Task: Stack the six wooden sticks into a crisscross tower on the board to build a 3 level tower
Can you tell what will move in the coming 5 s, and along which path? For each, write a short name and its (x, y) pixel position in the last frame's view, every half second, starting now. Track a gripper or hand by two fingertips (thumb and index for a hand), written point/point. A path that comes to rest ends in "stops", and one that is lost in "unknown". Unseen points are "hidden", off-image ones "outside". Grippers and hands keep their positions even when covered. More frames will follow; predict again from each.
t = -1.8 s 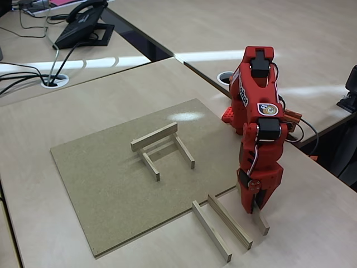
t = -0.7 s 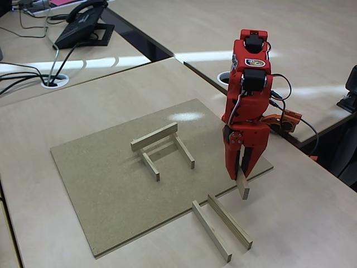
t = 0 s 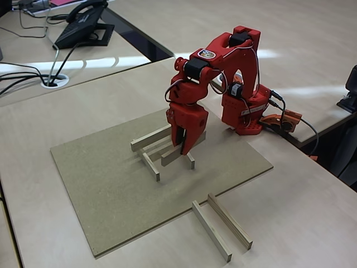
wooden stick: (184, 149) (168, 152) (170, 154) (168, 156) (167, 157) (169, 157) (171, 154) (170, 151) (168, 151) (165, 153) (164, 154)
gripper: (182, 155)/(182, 155) (164, 158)/(164, 157) (167, 160)/(167, 159) (167, 162)/(163, 157) (165, 163)/(159, 158) (165, 162)/(165, 162) (169, 158)/(169, 158) (166, 155)/(166, 154) (163, 155)/(163, 155) (160, 158)/(158, 156) (158, 160)/(153, 155)

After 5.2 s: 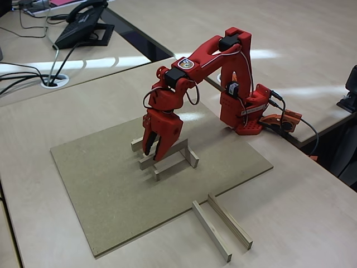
wooden stick: (164, 154) (169, 160) stops
human hand: outside outside outside outside outside outside (196, 161)/(195, 145) (199, 164)/(191, 140) (191, 164)/(185, 142) (184, 165)/(179, 144) outside
gripper: (155, 161)/(149, 157) (152, 153)/(152, 153) (156, 149)/(156, 149) (147, 125)/(147, 125) (182, 73)/(182, 73) (202, 58)/(202, 58) (206, 56)/(206, 56) (206, 60)/(206, 60) stops

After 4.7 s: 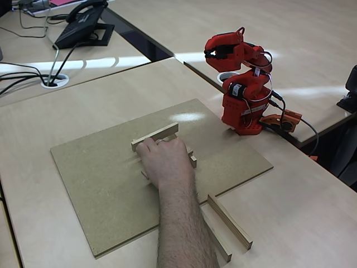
gripper: (206, 60)/(206, 60) (206, 60)/(206, 60) (206, 60)/(206, 60) (201, 68)/(201, 68) (203, 102)/(203, 102) (205, 141)/(205, 141) (226, 179)/(220, 179) (240, 212)/(232, 212) (239, 220)/(230, 220) (235, 224)/(228, 223) (234, 227)/(230, 227)

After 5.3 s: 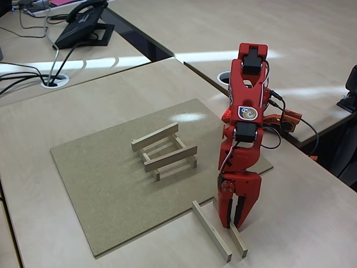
wooden stick: (230, 226) (234, 225) (215, 191) (197, 158) (179, 134) (172, 129) (177, 130) (177, 131) (176, 133) (177, 136) (177, 137)
gripper: (234, 229)/(232, 229) (234, 228)/(233, 228) (236, 208)/(236, 208) (216, 164)/(215, 164) (178, 132)/(177, 132) (172, 132)/(171, 132) (182, 132)/(181, 132) (183, 135)/(182, 135) (179, 135)/(179, 135) (180, 138)/(177, 138) (184, 137)/(177, 138)

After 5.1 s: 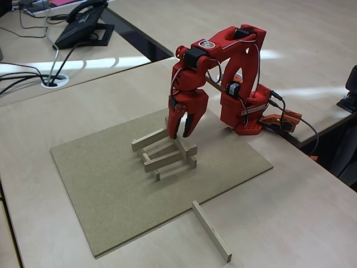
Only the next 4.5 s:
wooden stick: (211, 231) (211, 231) (211, 231) (211, 231) (211, 231) (211, 231) (213, 226) (215, 218) (173, 155) (162, 136)
gripper: (185, 137)/(177, 138) (191, 128)/(167, 127) (186, 155)/(168, 150) (211, 174)/(182, 171) (218, 198)/(185, 204) (226, 221)/(195, 228) (222, 232)/(213, 234) (218, 219)/(217, 219) (176, 156)/(175, 156) (164, 137)/(164, 137)

